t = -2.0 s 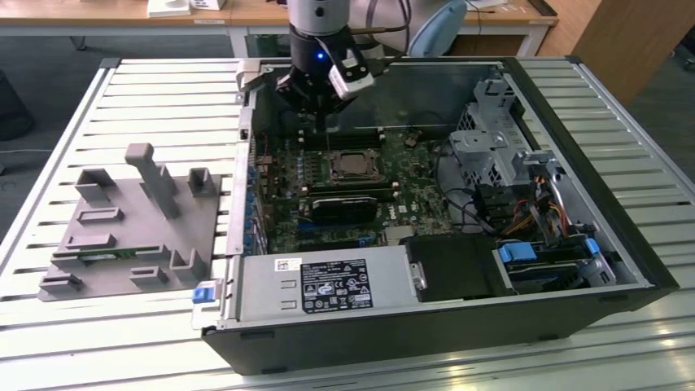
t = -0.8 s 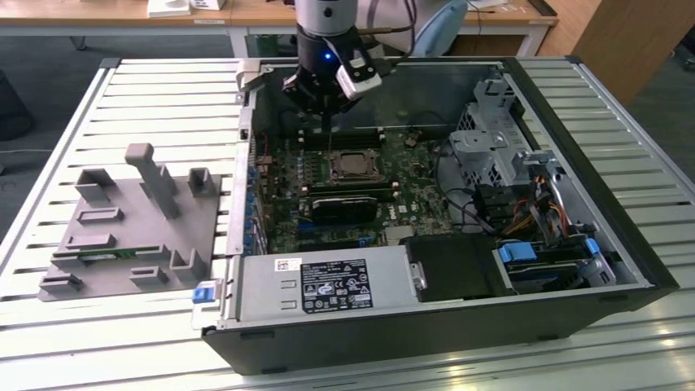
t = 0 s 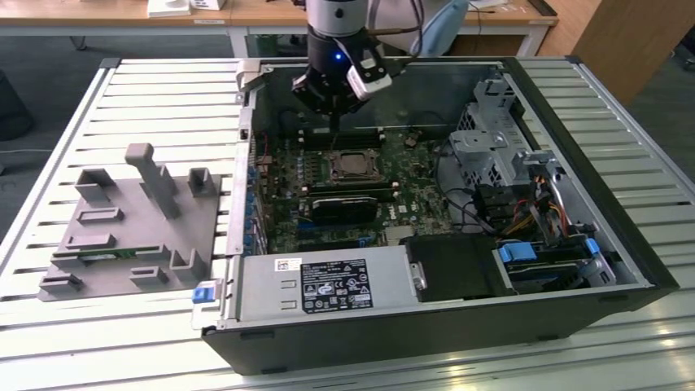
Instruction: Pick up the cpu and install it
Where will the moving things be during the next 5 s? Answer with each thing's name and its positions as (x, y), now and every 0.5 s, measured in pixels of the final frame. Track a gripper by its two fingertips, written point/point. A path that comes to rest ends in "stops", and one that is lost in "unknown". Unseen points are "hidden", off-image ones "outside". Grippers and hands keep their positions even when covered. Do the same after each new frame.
thin metal CPU socket lever: (337, 137) (340, 139) (344, 141) (347, 143) stops
gripper: (333, 134)/(333, 134) (340, 134)/(340, 134) (343, 134)/(343, 134) (344, 137)/(343, 137) (344, 139)/(344, 139) (347, 139)/(346, 140) (349, 140)/(349, 140) (352, 141)/(352, 141) (354, 142)/(354, 142) stops

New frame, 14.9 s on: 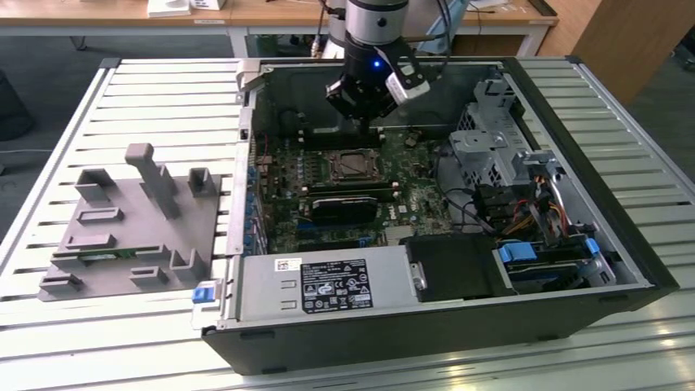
gripper: (362, 138)/(362, 138) (363, 144)/(363, 144) (365, 150)/(364, 150) (365, 154)/(365, 154) (366, 159)/(366, 159) (367, 164)/(367, 164) (361, 166)/(360, 166) (359, 170)/(358, 170) (351, 173)/(351, 173) (346, 177)/(346, 177) (344, 181)/(344, 181)

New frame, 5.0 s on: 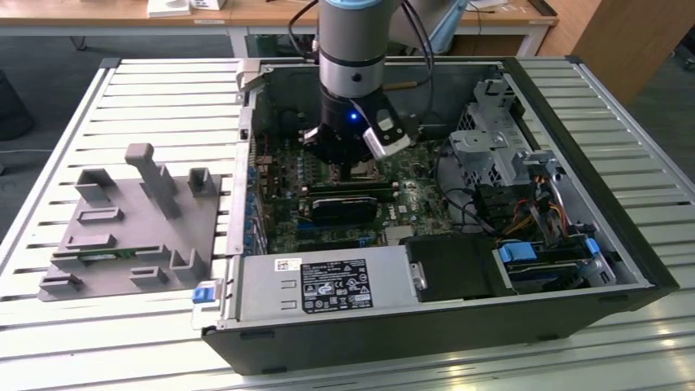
gripper: (344, 181)/(344, 181) (343, 184)/(343, 184) (342, 186)/(342, 186) (341, 186)/(340, 186) (338, 186)/(337, 186) (335, 187)/(335, 187) (334, 187)/(334, 187) (333, 184)/(333, 184) stops

